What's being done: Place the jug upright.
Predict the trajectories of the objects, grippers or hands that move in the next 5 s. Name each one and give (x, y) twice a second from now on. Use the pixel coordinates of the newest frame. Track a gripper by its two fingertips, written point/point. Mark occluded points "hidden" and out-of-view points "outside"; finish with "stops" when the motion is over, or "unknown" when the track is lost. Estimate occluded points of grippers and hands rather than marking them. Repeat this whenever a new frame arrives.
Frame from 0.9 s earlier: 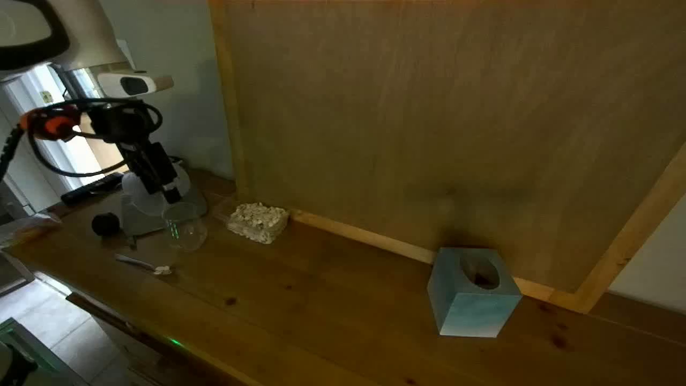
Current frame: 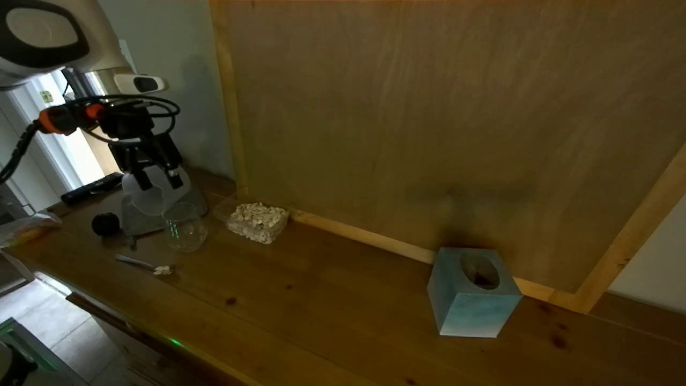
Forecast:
translucent plastic jug: (156, 189) (156, 189) (156, 189) (156, 189) (156, 189) (156, 189) (157, 189) (157, 188) (156, 187) (146, 184) (133, 181)
black round object: (105, 224) (105, 224) (105, 224) (105, 224) (105, 224) (105, 224) (105, 224) (105, 224) (104, 224) (93, 227) (88, 228)
grey cloth pad: (161, 210) (161, 210) (161, 210) (161, 210) (161, 210) (161, 210) (161, 210) (160, 211) (158, 212) (147, 217) (144, 218)
gripper: (178, 186)/(151, 188) (192, 167)/(158, 177) (187, 167)/(151, 175) (179, 176)/(140, 183) (168, 172)/(130, 183) (162, 171)/(128, 187) (160, 167)/(129, 185) (154, 173)/(139, 182) (154, 168)/(150, 170) (157, 162)/(155, 164) (154, 159)/(153, 160)

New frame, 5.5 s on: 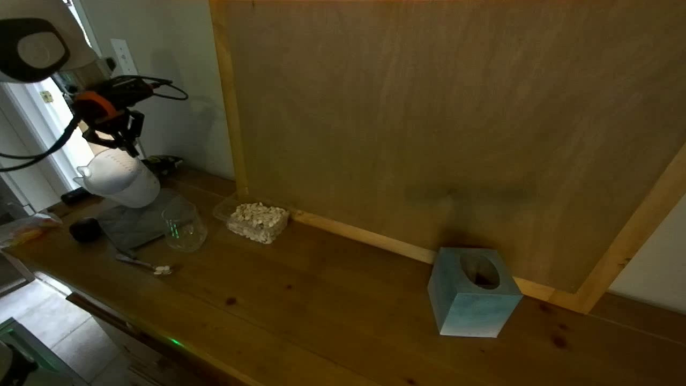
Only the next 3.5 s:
translucent plastic jug: (120, 178) (119, 175) (122, 180) (126, 190) (131, 195) (134, 194) (137, 194) (139, 193)
gripper: (136, 154)/(135, 154) (130, 146)/(129, 146) (147, 159)/(145, 159) (149, 169)/(147, 169) (149, 172)/(143, 173) (161, 168)/(134, 168) (155, 150)/(117, 153) (139, 127)/(102, 131)

